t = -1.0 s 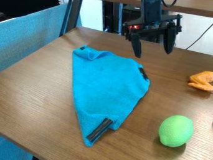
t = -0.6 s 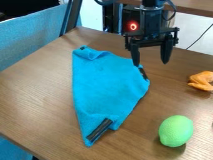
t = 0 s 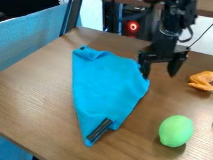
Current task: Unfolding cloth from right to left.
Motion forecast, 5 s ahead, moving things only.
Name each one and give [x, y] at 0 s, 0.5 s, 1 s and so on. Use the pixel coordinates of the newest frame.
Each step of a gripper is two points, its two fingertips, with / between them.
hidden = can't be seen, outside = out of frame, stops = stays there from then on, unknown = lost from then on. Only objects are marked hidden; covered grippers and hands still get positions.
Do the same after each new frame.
blue cloth with black tape: [105, 89] [105, 89] [105, 89] [105, 89] [105, 89] [111, 87] [119, 85] [117, 86] [108, 88] [89, 91] [78, 92]
black robot gripper: [145, 79]/[172, 77] [145, 79]/[170, 76] [140, 74]/[163, 73] [137, 75]/[159, 74] [137, 77]/[155, 77] [141, 72]/[152, 71] [146, 60]/[151, 59] [110, 63]/[116, 62] [74, 66]/[80, 65] [38, 69]/[44, 69] [17, 74]/[23, 74]

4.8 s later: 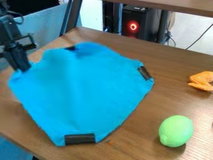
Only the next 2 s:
blue cloth with black tape: [79, 92] [77, 92] [74, 92] [72, 92] [74, 95]
black robot gripper: [19, 72]/[25, 72] [14, 77]/[20, 77] [10, 72]/[16, 72] [4, 67]/[14, 68] [5, 60]/[35, 61]

